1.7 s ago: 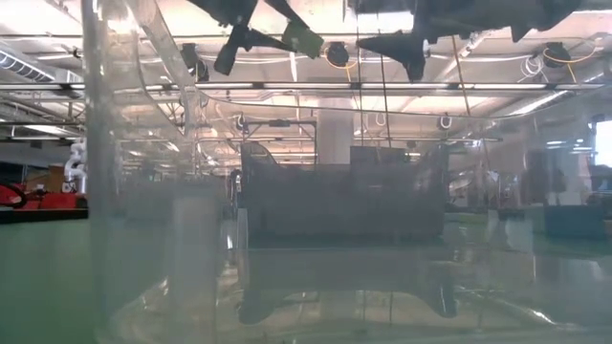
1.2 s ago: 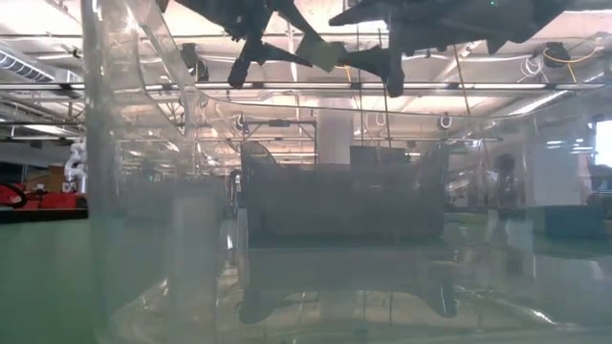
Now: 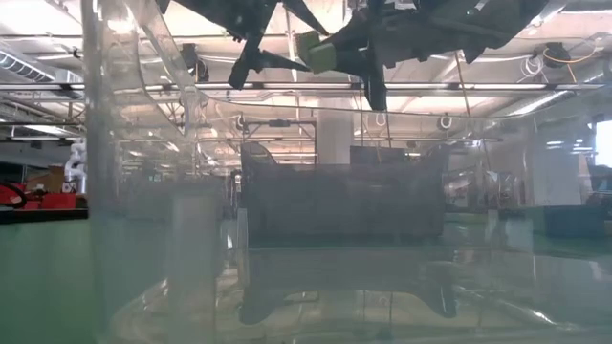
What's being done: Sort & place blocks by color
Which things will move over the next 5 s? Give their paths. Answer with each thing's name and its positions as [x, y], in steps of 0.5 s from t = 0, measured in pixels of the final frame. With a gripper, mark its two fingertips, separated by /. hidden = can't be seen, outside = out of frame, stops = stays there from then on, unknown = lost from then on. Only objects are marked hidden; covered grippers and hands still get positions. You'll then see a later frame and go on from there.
green block: [316, 52] [332, 66] [348, 80] [365, 99] [367, 121] [362, 142] [358, 159] hidden hidden hidden hidden
robot's left gripper: [312, 68]/[328, 35] [313, 71]/[329, 37] outside outside outside outside outside outside outside outside outside
robot's right gripper: [310, 59]/[310, 61] [324, 35]/[324, 37] [350, 98]/[349, 100] [354, 104]/[353, 105] [368, 129]/[366, 130] [359, 162]/[358, 162] [355, 159]/[351, 164] [340, 62]/[334, 89] outside/[354, 33] outside/[362, 23] outside/[362, 22]

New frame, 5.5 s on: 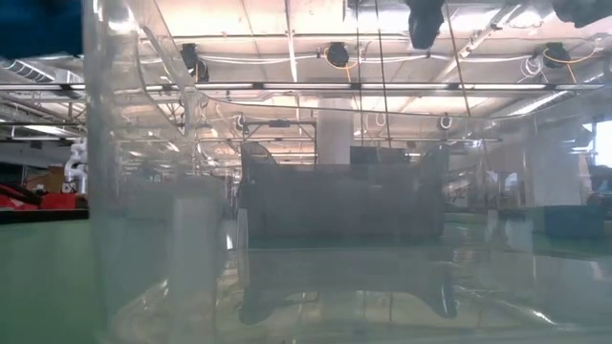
dark blue block: hidden hidden hidden hidden [320, 27] [326, 21] [328, 19] [331, 19] [335, 24] [334, 66] [333, 108]
robot's left gripper: [98, 42]/[92, 9] outside outside [321, 26]/[324, 9] [318, 35]/[319, 20] [328, 26]/[328, 10] [330, 23]/[330, 6] [333, 27]/[333, 10] [333, 37]/[334, 7] [352, 15]/outside outside
robot's right gripper: outside outside outside [357, 14]/[367, 19] [328, 25]/[341, 28] [321, 21]/[331, 25] [323, 22]/[329, 24] [339, 21]/[340, 22] [343, 28]/[345, 28] [352, 62]/[353, 62] [350, 97]/[351, 98]

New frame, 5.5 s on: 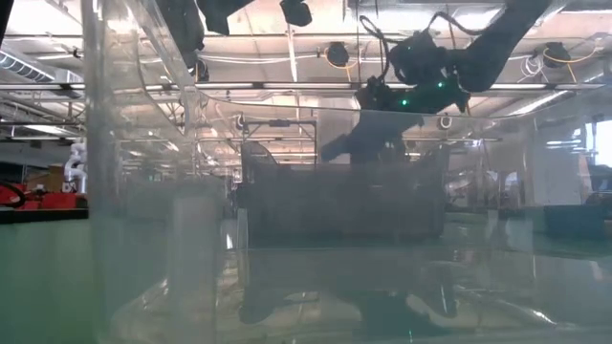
dark blue block: [332, 150] [337, 149] [341, 147] [344, 146] hidden hidden hidden hidden hidden hidden hidden
robot's left gripper: outside outside outside outside outside outside outside outside outside outside [345, 12]/outside
robot's right gripper: [342, 148]/[343, 149] [340, 152]/[341, 153] [336, 150]/[339, 153] [337, 120]/[343, 127] [402, 128]/[409, 130] [430, 187]/[432, 186] [425, 203]/[425, 199] [419, 210]/[418, 206] [428, 227]/[429, 225] [421, 206]/[424, 206] [381, 116]/[385, 122]

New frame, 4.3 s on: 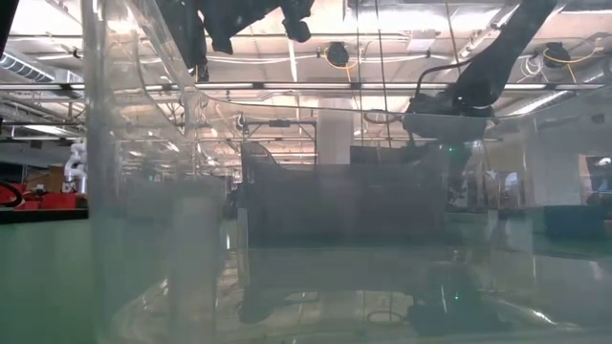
small dark block: hidden [392, 158] [365, 77] [344, 44] [336, 41] [333, 36] [332, 33] [333, 32] [332, 32] [319, 34] [261, 65]
robot's left gripper: outside outside [343, 38]/[357, 24] [326, 40]/[345, 43] [320, 47]/[338, 50] [314, 41]/[334, 46] [317, 40]/[333, 42] [323, 38]/[328, 39] [325, 36]/[330, 36] [310, 44]/[314, 44] [258, 61]/[262, 61]
robot's right gripper: [426, 220]/[428, 219] [402, 163]/[407, 166] [354, 49]/[355, 60] [336, 32]/[337, 44] [328, 31]/[328, 43] [327, 28]/[327, 41] [327, 27]/[327, 41] [327, 27]/[327, 42] [329, 28]/[329, 56] [352, 62]/[356, 89] [405, 123]/[422, 135]

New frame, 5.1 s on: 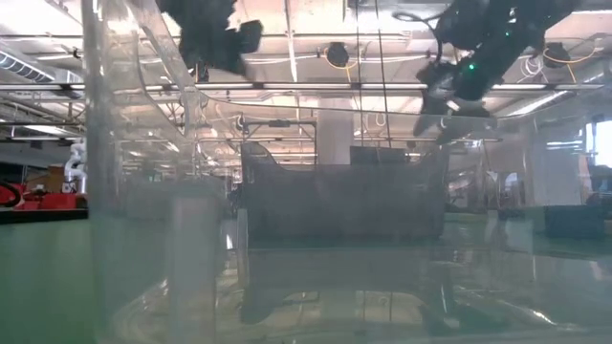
small green block: hidden hidden hidden hidden hidden hidden hidden hidden [452, 189] [364, 78] [360, 58]
robot's left gripper: [241, 74]/[246, 73] [168, 132]/[173, 132] [157, 166]/[164, 166] [153, 178]/[160, 178] [157, 178]/[178, 176] [216, 116]/[232, 101] [226, 55]/[234, 33] [230, 47]/[237, 24] [244, 40]/[250, 14] [278, 45]/[288, 33] [311, 40]/[321, 39]
robot's right gripper: [416, 134]/[435, 142] [436, 146]/[456, 148] [436, 146]/[457, 149] [425, 149]/[446, 153] [439, 165]/[461, 166] [460, 180]/[485, 181] [458, 205]/[482, 201] [464, 224]/[477, 221] [426, 188]/[434, 192] [360, 71]/[362, 82] [355, 48]/[355, 61]

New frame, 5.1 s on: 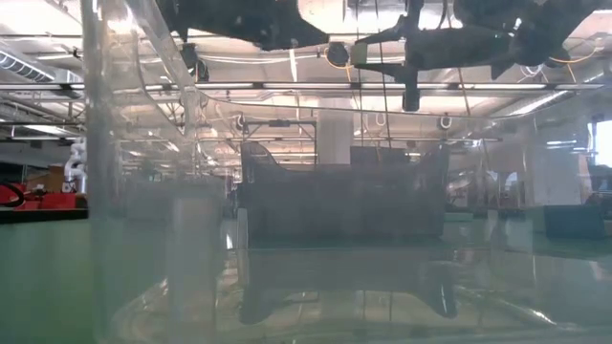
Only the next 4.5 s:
small green block: [359, 54] [359, 49] [359, 44] [359, 45] [359, 45] [352, 44] [339, 89] [325, 119] hidden hidden
robot's left gripper: [319, 40]/[329, 40] [355, 38]/[367, 39] [354, 37]/[368, 37] [357, 49]/[364, 49] [358, 47]/[366, 43] [353, 45]/[361, 38] [341, 94]/[350, 80] [329, 122]/[342, 108] [328, 155]/[347, 140] [324, 160]/[361, 129]
robot's right gripper: [355, 48]/[355, 61] [356, 37]/[355, 50] [355, 35]/[354, 48] [355, 35]/[355, 49] [362, 20]/[358, 54] [392, 49]/[393, 80] [466, 118]/[477, 144] [573, 140]/[581, 163] [594, 179]/[605, 187] [594, 206]/outside

